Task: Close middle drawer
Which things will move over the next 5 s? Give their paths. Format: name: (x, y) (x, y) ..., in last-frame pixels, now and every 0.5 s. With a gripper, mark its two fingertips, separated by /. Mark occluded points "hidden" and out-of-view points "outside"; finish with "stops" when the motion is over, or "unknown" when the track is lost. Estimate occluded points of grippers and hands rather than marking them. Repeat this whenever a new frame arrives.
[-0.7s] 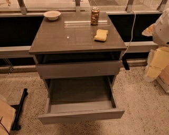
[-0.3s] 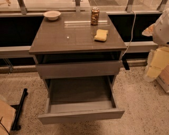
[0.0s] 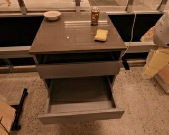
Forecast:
robot gripper: (141, 40)/(144, 77) (138, 59)/(139, 72) (136, 70)/(136, 75) (133, 77)/(133, 80) (128, 89)/(128, 92) (124, 98)/(125, 101) (119, 100)/(120, 103) (113, 104)/(113, 106) (109, 107)/(110, 109) (107, 109)/(108, 111) (105, 113)/(105, 114)

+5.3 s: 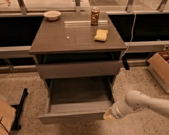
grey wooden drawer: (81, 99) (81, 98) (81, 95) (81, 94) (81, 91) (80, 89) (80, 84) (80, 82) (80, 81) (80, 81) (80, 79)
robot gripper: (103, 116)/(104, 118) (101, 118)/(102, 120) (101, 118)/(101, 120) (100, 116)/(100, 117) (100, 112)/(100, 114) (99, 105)/(99, 107) (100, 96)/(100, 98) (99, 95)/(100, 97) (99, 94)/(100, 95) (99, 93)/(99, 97) (101, 90)/(98, 100)

